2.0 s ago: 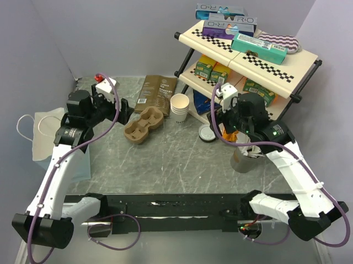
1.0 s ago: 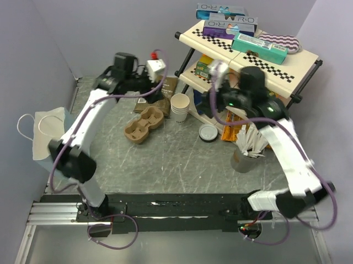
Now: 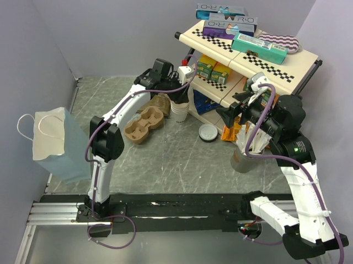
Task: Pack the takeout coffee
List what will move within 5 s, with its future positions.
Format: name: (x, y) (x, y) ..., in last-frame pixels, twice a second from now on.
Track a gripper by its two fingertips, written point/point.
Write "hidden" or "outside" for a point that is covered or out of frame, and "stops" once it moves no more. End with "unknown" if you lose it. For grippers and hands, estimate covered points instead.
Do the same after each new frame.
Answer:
stack of white paper cups: (179, 110) (179, 110) (179, 110) (179, 110) (179, 110) (179, 110) (180, 115) (181, 109) (178, 115) (178, 106) (176, 103)
robot's left gripper: (185, 97)/(189, 102) (185, 101)/(188, 105) (186, 104)/(189, 107) (187, 105)/(188, 107) (187, 107)/(188, 108) (186, 106)/(187, 107) (184, 104)/(184, 105) (183, 99)/(183, 99) (182, 107)/(182, 107) (183, 97)/(183, 97) (179, 90)/(179, 90)
robot's right gripper: (217, 108)/(234, 95) (219, 107)/(236, 96) (220, 108)/(237, 97) (221, 107)/(239, 96) (222, 107)/(240, 97) (223, 106)/(240, 96) (223, 105)/(241, 96) stops

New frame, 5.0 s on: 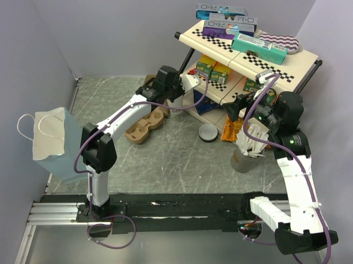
single white paper cup: (175, 99) (181, 102) (176, 106) (177, 108) (176, 112) (181, 113) (176, 113) stops
stack of white paper cups: (176, 102) (181, 106) (176, 110) (179, 113) (175, 118) (181, 120) (177, 120) (178, 120) (180, 124) (178, 122) (176, 120)
robot's left gripper: (179, 91)/(180, 91) (184, 94)/(184, 95) (178, 99)/(178, 99) (177, 96)/(178, 96) (181, 91)/(181, 91) (176, 87)/(181, 96) (170, 97)/(173, 103) (176, 101)/(178, 105) (176, 108)/(177, 109) (174, 108)/(175, 109) (186, 106)/(186, 106)
robot's right gripper: (224, 103)/(241, 96) (224, 102)/(240, 95) (224, 102)/(241, 95) (224, 102)/(241, 96) (224, 102)/(241, 96) (224, 104)/(240, 98) (215, 122)/(227, 114) (214, 125)/(225, 118) stops

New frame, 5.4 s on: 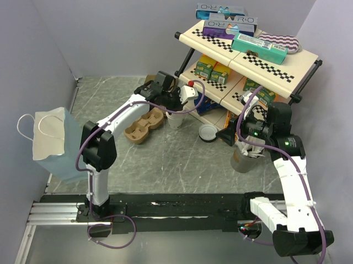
single white paper cup: (175, 114) (175, 115) (175, 115) (175, 116) (175, 116) (175, 116) (171, 106) (165, 105) (167, 108) (167, 110) (166, 111)
stack of white paper cups: (175, 118) (175, 118) (175, 119) (175, 119) (175, 119) (176, 119) (171, 110) (167, 109) (170, 114) (170, 116) (168, 117)
robot's left gripper: (182, 109)/(183, 110) (181, 107)/(183, 112) (180, 114)/(181, 116) (181, 115)/(181, 115) (180, 114)/(182, 117) (182, 115)/(182, 115) (175, 103)/(175, 103) (167, 100)/(167, 100) (169, 105)/(169, 105) stops
robot's right gripper: (216, 133)/(228, 122) (217, 134)/(229, 123) (218, 130)/(231, 121) (218, 128)/(231, 119) (210, 130)/(222, 121) (209, 129)/(220, 121) (197, 128)/(210, 120) (182, 116)/(196, 115) (174, 105)/(188, 107) (171, 105)/(184, 107) (170, 106)/(182, 109)

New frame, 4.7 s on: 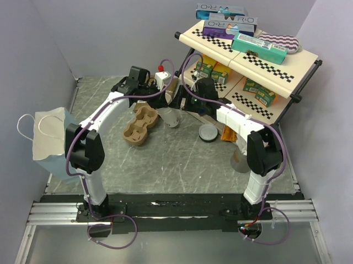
single white paper cup: (167, 110) (166, 112) (165, 112) (164, 112) (166, 105) (167, 108) (167, 108) (167, 109) (168, 109) (168, 101) (165, 99)
robot's left gripper: (169, 106)/(169, 106) (168, 108)/(168, 108) (168, 107)/(168, 107) (169, 106)/(169, 106) (169, 100)/(169, 100) (169, 103)/(169, 103) (169, 103)/(169, 103) (170, 105)/(170, 105) (171, 105)/(171, 105) (172, 102)/(172, 102) (171, 97)/(171, 97)

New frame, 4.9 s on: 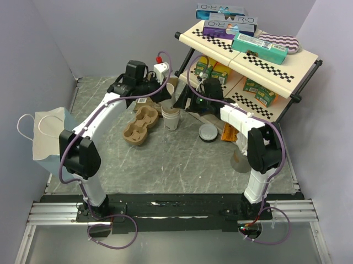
single white paper cup: (168, 96) (159, 104) (162, 149) (165, 154) (165, 158) stops
stack of white paper cups: (171, 118) (172, 117) (161, 127) (158, 139) (157, 140) stops
cream checkered shelf rack: (245, 82) (246, 82) (244, 88) (244, 87) (243, 86) (242, 87) (241, 88) stops
white cup lid: (208, 132) (208, 132) (202, 145) (202, 146) (202, 146) (202, 148) (202, 149) (202, 150) (202, 150) (201, 151) (198, 152)
black cup lid: (208, 134) (208, 134) (202, 147) (202, 148) (202, 148) (202, 150) (202, 152) (202, 152) (202, 152) (202, 151) (201, 146)
grey holder with wrapped straws: (247, 151) (247, 151) (247, 157) stops
blue R&O box: (221, 12) (221, 13) (211, 19) (213, 16) hidden hidden (194, 74) stops
teal box: (259, 48) (260, 48) (266, 42) (266, 33) hidden hidden hidden hidden hidden hidden hidden
robot's left gripper: (172, 97)/(172, 97) (161, 106)/(161, 106) (162, 156)/(162, 156) (164, 157)/(164, 157) (166, 161)/(166, 162) (166, 157)/(167, 169) (169, 151)/(169, 166) (166, 128)/(171, 141) (163, 96)/(173, 103) (171, 84)/(179, 88) (180, 84)/(181, 84)
robot's right gripper: (175, 106)/(186, 109) (181, 111)/(193, 114) (187, 125)/(199, 124) (187, 125)/(198, 121) (188, 131)/(199, 126) (188, 136)/(198, 130) (185, 140)/(193, 135) (185, 145)/(191, 139) (187, 148)/(193, 140) (191, 149)/(197, 138) (197, 137)/(206, 127)

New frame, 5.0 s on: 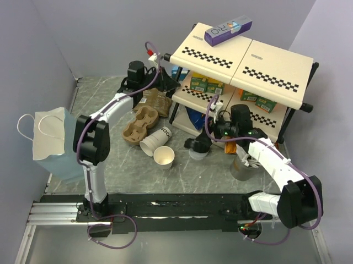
stack of white paper cups: (156, 141) (156, 141) (156, 141) (156, 141) (156, 141) (156, 141) (156, 141) (159, 137) (159, 133) (160, 132) (163, 129)
cream checkered shelf rack: (238, 88) (244, 84) (247, 83) (247, 83) (249, 82) (253, 78) stops
black cup lid: (192, 144) (175, 141) (181, 138) stops
purple R&O box: (228, 30) (234, 28) (238, 25) (237, 26) (239, 25) (246, 21) stops
robot's left gripper: (180, 85)/(181, 85) (186, 78)/(188, 79) (188, 74)/(193, 77) (166, 84)/(174, 92) (153, 108)/(161, 119) (139, 124)/(143, 140) (142, 135)/(143, 152) (151, 131)/(151, 145) (156, 122)/(156, 132) (155, 127)/(155, 141) (159, 124)/(159, 133)
robot's right gripper: (197, 138)/(206, 128) (200, 127)/(211, 119) (201, 121)/(212, 113) (204, 127)/(213, 115) (213, 118)/(216, 114) (218, 109)/(222, 104) (208, 117)/(215, 108) (209, 121)/(216, 112) stops

